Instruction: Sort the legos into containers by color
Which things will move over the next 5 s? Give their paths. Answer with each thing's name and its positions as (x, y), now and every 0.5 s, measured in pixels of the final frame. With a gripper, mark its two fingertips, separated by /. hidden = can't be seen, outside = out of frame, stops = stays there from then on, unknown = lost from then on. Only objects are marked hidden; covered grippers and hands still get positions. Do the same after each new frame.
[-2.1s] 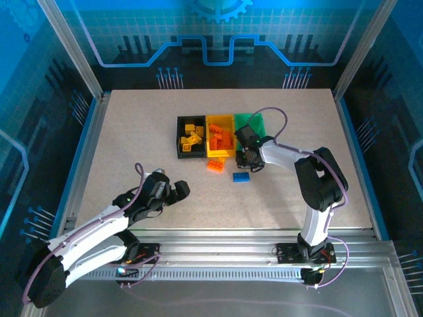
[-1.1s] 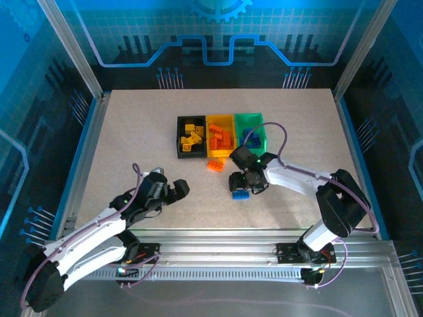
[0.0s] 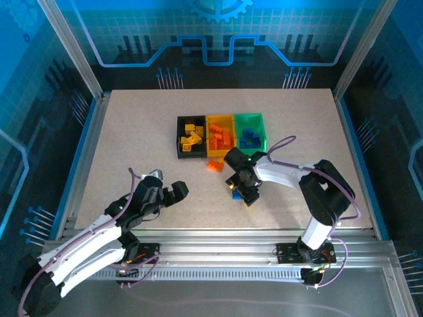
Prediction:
blue lego brick: (241, 194) (244, 172) (248, 150) (248, 140) (245, 140) (243, 137) stops
orange lego brick: (215, 166) (215, 166) (215, 166) (215, 166) (215, 166) (215, 167) (215, 178) (214, 187) (213, 188) hidden hidden
robot's right gripper: (234, 188)/(246, 201) (239, 195)/(244, 200) (248, 163)/(255, 166) (243, 132)/(253, 133) (233, 144)/(249, 144) (212, 162)/(226, 158) (200, 169)/(212, 164) (201, 184)/(215, 177) (204, 187)/(226, 182) (207, 186)/(222, 183) (211, 165)/(225, 163)

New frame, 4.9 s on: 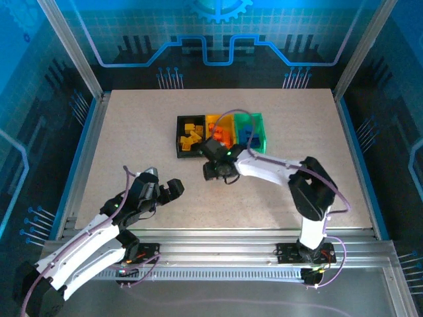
small yellow lego brick: hidden (221, 160) (221, 160) hidden hidden (219, 168) hidden hidden hidden (190, 139) (190, 139)
robot's left gripper: (161, 195)/(180, 186) (161, 196)/(180, 186) (161, 194)/(180, 185) (162, 194)/(181, 186) (163, 194)/(181, 186) (163, 194)/(182, 186) (163, 194)/(182, 186) (163, 195)/(181, 186) (158, 181)/(176, 171) (120, 157)/(143, 148) (131, 151)/(153, 148)
robot's right gripper: (210, 174)/(224, 171) (208, 133)/(226, 133) (212, 151)/(232, 150) (215, 165)/(230, 165) (217, 160)/(230, 162) (221, 161)/(228, 162) (201, 149)/(208, 149) (183, 133)/(198, 132) (212, 134)/(235, 133) (252, 149)/(276, 154) (287, 149)/(313, 153)

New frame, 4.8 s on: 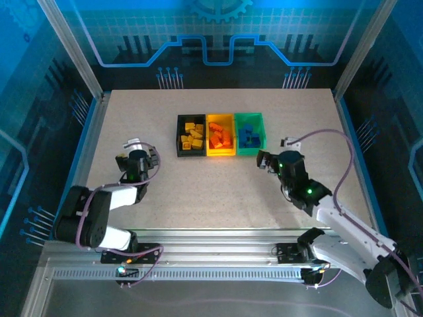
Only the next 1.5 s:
robot's left gripper: (124, 154)/(147, 149) (132, 150)/(154, 147) stops
robot's right gripper: (264, 151)/(289, 154) (290, 154)/(314, 157) (275, 150)/(297, 148) (274, 149)/(297, 147)

